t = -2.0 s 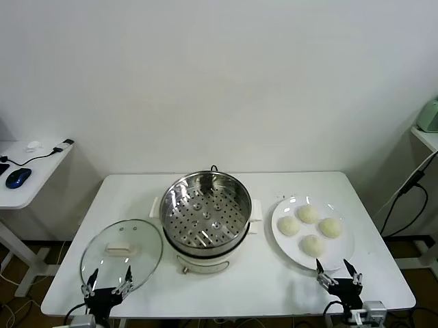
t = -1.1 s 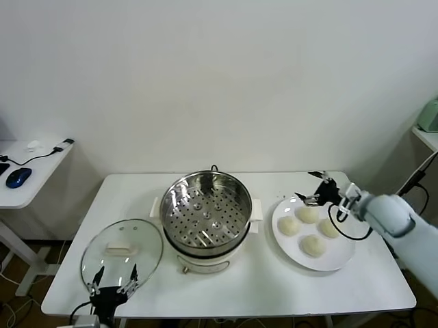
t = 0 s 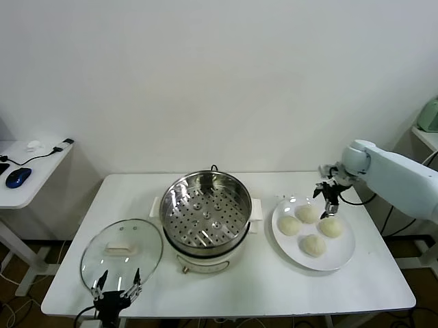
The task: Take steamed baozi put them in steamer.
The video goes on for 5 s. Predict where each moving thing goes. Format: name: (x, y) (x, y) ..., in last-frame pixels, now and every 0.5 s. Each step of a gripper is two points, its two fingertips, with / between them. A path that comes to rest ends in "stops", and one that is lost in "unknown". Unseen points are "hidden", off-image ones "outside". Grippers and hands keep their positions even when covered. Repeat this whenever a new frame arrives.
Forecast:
white steamed bun: (308, 214) (308, 214) (307, 213) (298, 182) (226, 174) (220, 181) (214, 188) (207, 195) stops
robot's left gripper: (107, 272)/(138, 269) (108, 275)/(139, 272) (108, 277)/(138, 274) (110, 274)/(141, 272) (119, 277)/(150, 276) (124, 278)/(155, 278) (122, 275)/(152, 274) (122, 274)/(152, 273) (121, 271)/(151, 270) (115, 271)/(146, 269) (112, 274)/(143, 272)
robot's right gripper: (314, 201)/(319, 222) (309, 204)/(312, 224) (308, 205)/(310, 220) (275, 157)/(282, 174) (212, 178)/(231, 189) (203, 190)/(222, 195) (200, 194)/(219, 199) (198, 183)/(222, 192) (265, 164)/(283, 184) (298, 199)/(306, 223) (294, 212)/(298, 234)

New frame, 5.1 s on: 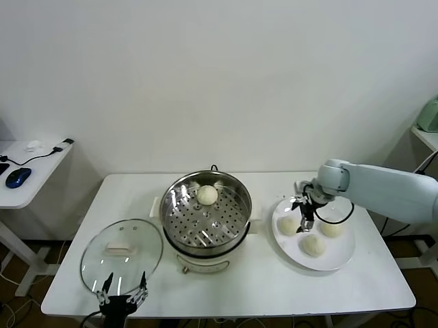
white steamed bun: (289, 225) (288, 225) (288, 215) (250, 171) (197, 195) (187, 208) (185, 214) stops
robot's right gripper: (294, 213)/(297, 235) (290, 217)/(291, 235) (288, 198)/(290, 217) (234, 161)/(235, 182) (195, 192)/(195, 214) (189, 202)/(189, 223) (188, 200)/(188, 224) (237, 185)/(244, 209) (311, 214)/(321, 239) (319, 231)/(326, 255) (314, 232)/(319, 256)

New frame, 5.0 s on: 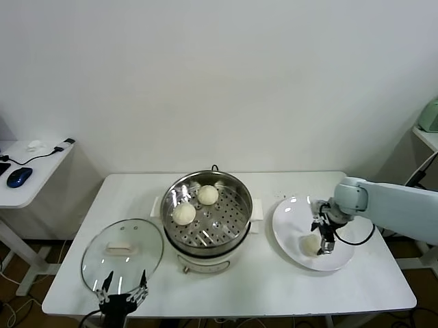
white steamed bun: (313, 245) (314, 241) (301, 211) (257, 185) (215, 209) (205, 230) (204, 234) stops
robot's right gripper: (314, 232)/(319, 256) (314, 235)/(318, 256) (303, 197)/(310, 216) (237, 172)/(253, 190) (201, 212)/(225, 221) (195, 230)/(218, 235) (192, 229)/(220, 234) (239, 176)/(264, 192) (320, 185)/(333, 207) (334, 211)/(342, 233) (331, 216)/(337, 238)

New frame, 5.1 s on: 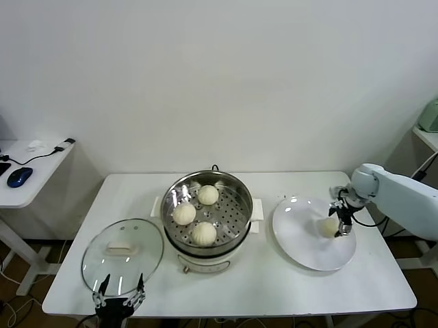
white steamed bun: (331, 228) (325, 215) (285, 189) (243, 194) (230, 210) stops
robot's left gripper: (109, 276)/(140, 274) (110, 275)/(142, 273) (113, 272)/(145, 271) (113, 270)/(145, 269) (112, 270)/(144, 269) (112, 270)/(143, 269) (110, 269)/(142, 268) (101, 257)/(134, 255) (96, 240)/(130, 240) (92, 238)/(126, 241) (84, 241)/(112, 250)
robot's right gripper: (332, 217)/(337, 238) (330, 213)/(334, 231) (284, 168)/(288, 187) (238, 188)/(242, 209) (232, 202)/(235, 222) (230, 201)/(234, 224) (222, 177)/(225, 201) (247, 116)/(234, 138) (303, 130)/(280, 143) (337, 206)/(313, 210) (347, 248)/(322, 247)

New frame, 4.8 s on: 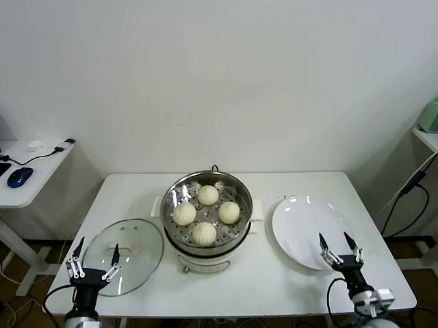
glass lid with white handle: (122, 257) (122, 257) (122, 257) (122, 257) (119, 255) (108, 248) (100, 220) (147, 208) (188, 206) (206, 209) (206, 210)
robot's left gripper: (83, 239)/(117, 244) (94, 245)/(112, 256) (107, 244)/(116, 256) (111, 234)/(118, 247) (113, 237)/(116, 244) (105, 234)/(106, 235) (78, 198)/(79, 199) (133, 185)/(134, 187) (179, 182)/(180, 184) (198, 185)/(198, 186) (198, 186)/(198, 188)
robot's right gripper: (347, 235)/(322, 235) (347, 254)/(321, 252) (349, 251)/(322, 249) (349, 247)/(322, 246) (346, 246)/(319, 245) (342, 247)/(315, 247) (337, 249)/(311, 250) (334, 250)/(307, 252) (335, 257)/(308, 259) (339, 258)/(312, 259) (339, 258)/(312, 259)

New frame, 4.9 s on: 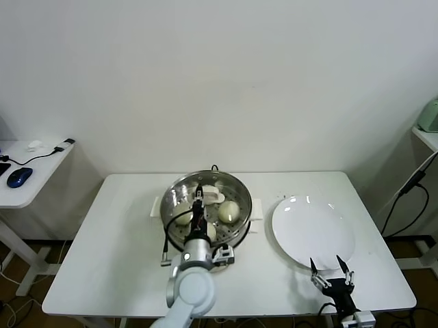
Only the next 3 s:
robot's left gripper: (198, 186)/(198, 187) (198, 187)/(199, 189) (195, 182)/(200, 197) (165, 179)/(185, 197) (108, 202)/(139, 210) (98, 231)/(127, 232) (95, 238)/(123, 238)
robot's right gripper: (339, 258)/(312, 259) (338, 255)/(311, 257) (334, 253)/(308, 256) (334, 250)/(308, 251) (335, 244)/(308, 244) (334, 247)/(307, 248) (332, 249)/(305, 250)

